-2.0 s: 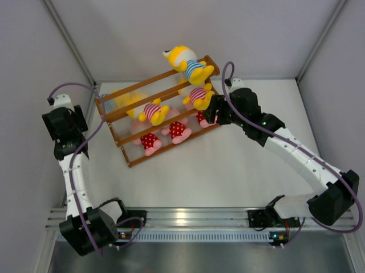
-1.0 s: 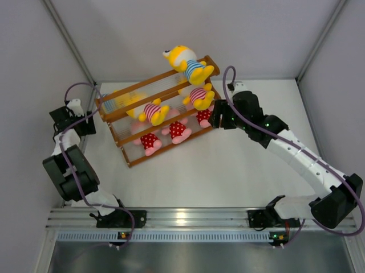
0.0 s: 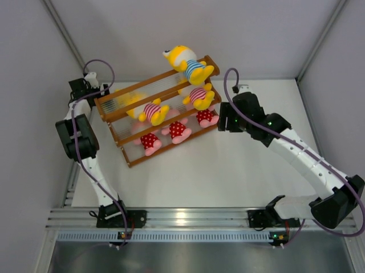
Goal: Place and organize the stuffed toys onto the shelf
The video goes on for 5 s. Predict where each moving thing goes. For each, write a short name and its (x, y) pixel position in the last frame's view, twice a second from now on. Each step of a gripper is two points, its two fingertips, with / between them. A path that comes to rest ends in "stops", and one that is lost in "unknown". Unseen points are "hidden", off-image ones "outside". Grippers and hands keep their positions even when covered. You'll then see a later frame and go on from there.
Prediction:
yellow plush frog with blue stripes: (117, 101) (113, 103) (98, 108) (79, 108) (67, 89) (84, 74) (134, 95) (147, 120) (179, 131) (204, 145) (193, 151)
robot's left gripper: (98, 100)/(113, 100) (111, 102)/(111, 102) (94, 114)/(94, 114) (70, 110)/(71, 110) (53, 94)/(54, 94) (59, 66)/(60, 66) (115, 90)/(116, 90) (133, 120)/(134, 120) (122, 113)/(135, 121) (134, 133)/(148, 145) (156, 144)/(164, 166)
robot's right gripper: (219, 123)/(233, 123) (219, 123)/(234, 123) (221, 123)/(236, 122) (225, 128)/(240, 127) (223, 116)/(238, 113) (214, 111)/(228, 105) (202, 111)/(213, 99) (162, 137)/(168, 117) (181, 130)/(182, 130) (209, 149)/(210, 149) (197, 151)/(198, 152)

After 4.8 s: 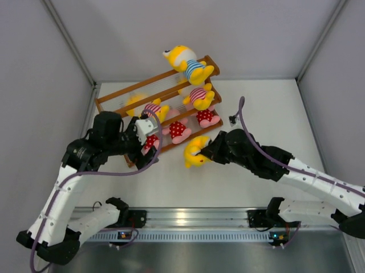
yellow plush frog with blue stripes: (198, 151) (182, 150) (174, 150) (170, 150) (169, 146) (170, 135) (176, 121) (180, 112) (179, 110) (176, 103) (155, 85)
robot's left gripper: (147, 140)/(158, 160) (163, 146)/(169, 168) (166, 151)/(167, 152) (162, 149)/(164, 153) (163, 145)/(166, 148) (163, 135)/(165, 139) (171, 126)/(173, 128) (172, 109)/(173, 110) (172, 110)/(173, 111) (164, 103)/(169, 106) (98, 89)/(125, 100)
robot's right gripper: (202, 151)/(203, 151) (182, 150)/(183, 151) (172, 148)/(173, 148) (169, 147)/(170, 148) (173, 145)/(185, 147) (194, 148)/(208, 136) (209, 147)/(222, 129) (207, 140)/(221, 119) (197, 128)/(206, 114) (197, 119)/(197, 119) (180, 104)/(180, 104)

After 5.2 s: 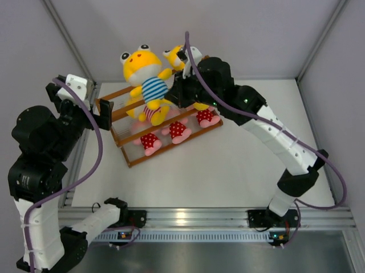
yellow plush frog with blue stripes: (146, 77) (141, 82) (142, 82) (139, 90) (135, 93) stops
robot's left gripper: (82, 92)/(112, 101) (73, 99)/(104, 108) (75, 99)/(106, 109) (78, 98)/(108, 109) (87, 108)/(115, 120) (80, 137)/(108, 145) (82, 147)/(109, 152) (84, 147)/(110, 152) (85, 147)/(111, 153) (85, 150)/(110, 156) (86, 151)/(111, 158)
robot's right gripper: (165, 96)/(166, 96) (150, 108)/(150, 108) (153, 97)/(154, 97) (150, 101)/(158, 100) (154, 103)/(168, 100) (180, 118)/(197, 109) (179, 141)/(192, 135) (167, 126)/(174, 125) (165, 115)/(175, 117) (161, 108)/(171, 111) (167, 111)/(167, 111)

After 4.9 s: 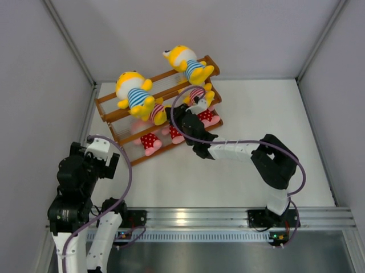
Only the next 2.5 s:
robot's left gripper: (86, 151)/(111, 158) (85, 152)/(111, 159) (85, 152)/(110, 159) (90, 160)/(113, 166) (89, 165)/(113, 169) (87, 166)/(111, 169)
robot's right gripper: (166, 109)/(168, 109) (165, 117)/(166, 117) (164, 117)/(176, 122) (195, 134)/(216, 137) (241, 155)/(262, 162) (245, 160)/(265, 166)

